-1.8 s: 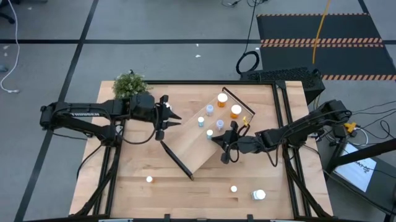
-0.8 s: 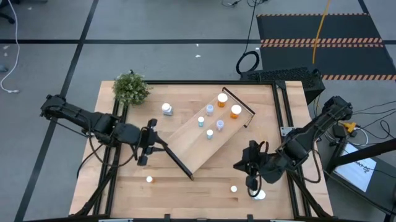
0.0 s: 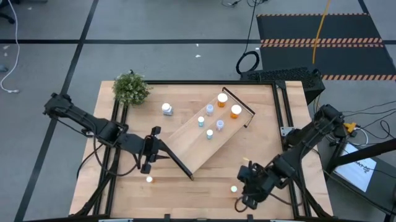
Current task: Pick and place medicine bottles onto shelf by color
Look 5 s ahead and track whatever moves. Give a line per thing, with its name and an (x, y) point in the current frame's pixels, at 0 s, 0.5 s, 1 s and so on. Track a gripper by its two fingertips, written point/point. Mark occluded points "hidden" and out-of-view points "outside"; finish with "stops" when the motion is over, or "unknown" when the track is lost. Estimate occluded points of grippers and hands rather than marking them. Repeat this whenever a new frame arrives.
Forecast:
white medicine bottle with light blue label: hidden hidden (258, 195) (258, 195) (257, 196) (254, 197) (240, 189) (223, 171) (216, 160) (209, 150) (203, 153)
robot's left gripper: (171, 153)/(170, 157) (178, 156)/(177, 161) (177, 161)/(176, 166) (176, 162)/(175, 167) (176, 162)/(175, 167) (177, 162)/(176, 167) (185, 165)/(183, 172) (189, 159)/(187, 176) (192, 155)/(194, 174) (199, 143)/(203, 158) (200, 142)/(203, 156)
robot's right gripper: (242, 194)/(243, 190) (255, 198)/(256, 188) (258, 200)/(258, 186) (258, 203)/(258, 190) (258, 202)/(258, 193) (254, 203)/(255, 195) (240, 192)/(242, 185) (225, 175)/(227, 167) (217, 160)/(219, 151) (212, 154)/(214, 146) (205, 157)/(207, 149)

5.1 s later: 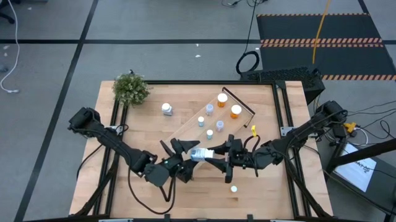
white medicine bottle with light blue label: (202, 154) (201, 154) (201, 155) (200, 162) (197, 174) (203, 172) (206, 169) (209, 162) (205, 154) (201, 150) (197, 147)
robot's left gripper: (200, 142)/(203, 156) (200, 146)/(202, 154) (200, 147)/(202, 156) (199, 150)/(201, 159) (198, 171)/(197, 184) (205, 172)/(202, 184) (209, 161)/(207, 175) (206, 154)/(205, 172) (194, 145)/(193, 167) (192, 145)/(191, 164) (191, 143)/(195, 161)
robot's right gripper: (205, 158)/(206, 150) (205, 158)/(206, 150) (205, 162)/(206, 150) (209, 176)/(210, 156) (208, 181)/(208, 161) (205, 189)/(204, 168) (203, 178)/(204, 162) (204, 170)/(206, 156) (203, 156)/(208, 145) (195, 155)/(200, 145) (191, 153)/(196, 142)

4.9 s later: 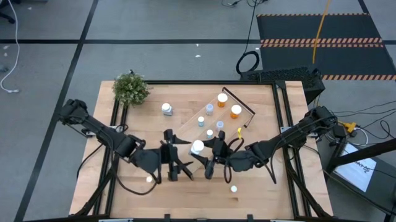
robot's left gripper: (192, 143)/(194, 161) (191, 138)/(198, 154) (190, 132)/(198, 145) (192, 134)/(198, 143) (191, 143)/(196, 152) (190, 146)/(195, 155) (187, 150)/(189, 156) (183, 133)/(184, 142) (188, 140)/(188, 145) (194, 155)/(192, 160) (194, 144)/(191, 153)
robot's right gripper: (192, 153)/(196, 143) (190, 149)/(195, 138) (189, 144)/(195, 133) (189, 145)/(194, 134) (188, 156)/(192, 141) (194, 164)/(195, 147) (199, 167)/(200, 150) (207, 167)/(209, 151) (211, 164)/(211, 148) stops

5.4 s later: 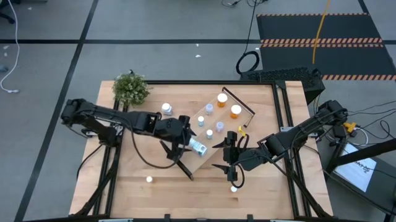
white medicine bottle with light blue label: (197, 146) (197, 147) (198, 146) (196, 146) (193, 146) (193, 145) (193, 148) (196, 150) (199, 153) (202, 155) (203, 157)
robot's left gripper: (196, 136)/(191, 150) (195, 139)/(192, 149) (198, 141)/(194, 150) (196, 142)/(194, 151) (192, 141)/(190, 150) (193, 140)/(191, 149) (194, 139)/(191, 152) (188, 139)/(184, 156) (188, 141)/(184, 157) (201, 147)/(196, 161) (204, 154)/(198, 164)
robot's right gripper: (212, 164)/(213, 148) (213, 164)/(213, 148) (212, 164)/(213, 148) (209, 162)/(211, 146) (197, 150)/(201, 136) (197, 149)/(198, 141) (196, 153)/(198, 145) (200, 152)/(200, 143) (208, 157)/(205, 149) (211, 157)/(207, 149) (211, 159)/(207, 151)

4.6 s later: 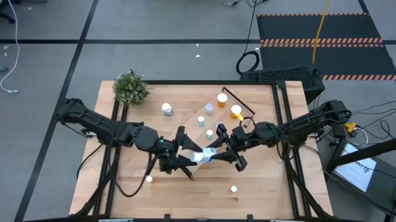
white medicine bottle with light blue label: (203, 155) (203, 158) (203, 157) (202, 157) (191, 150) (182, 134) (180, 129) (184, 128) (186, 128) stops
robot's left gripper: (203, 150)/(198, 163) (205, 156)/(199, 165) (206, 157)/(200, 166) (206, 157)/(200, 166) (195, 148)/(190, 157) (187, 132)/(181, 142) (187, 129)/(179, 138) (191, 130)/(183, 138) stops

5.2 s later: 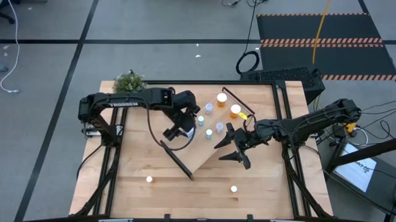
robot's left gripper: (194, 128)/(187, 136) (194, 126)/(187, 135) (195, 126)/(187, 137) (194, 119)/(187, 132) (167, 104)/(168, 115) (160, 102)/(160, 111) (163, 99)/(164, 112) (166, 103)/(166, 113) (167, 103)/(167, 111) (162, 99)/(164, 107) (155, 99)/(159, 106)
robot's right gripper: (218, 158)/(214, 148) (218, 159)/(214, 148) (218, 159)/(214, 149) (218, 159)/(214, 149) (216, 153)/(213, 143) (215, 150)/(213, 141) (215, 151)/(213, 141) (213, 144)/(212, 133) stops

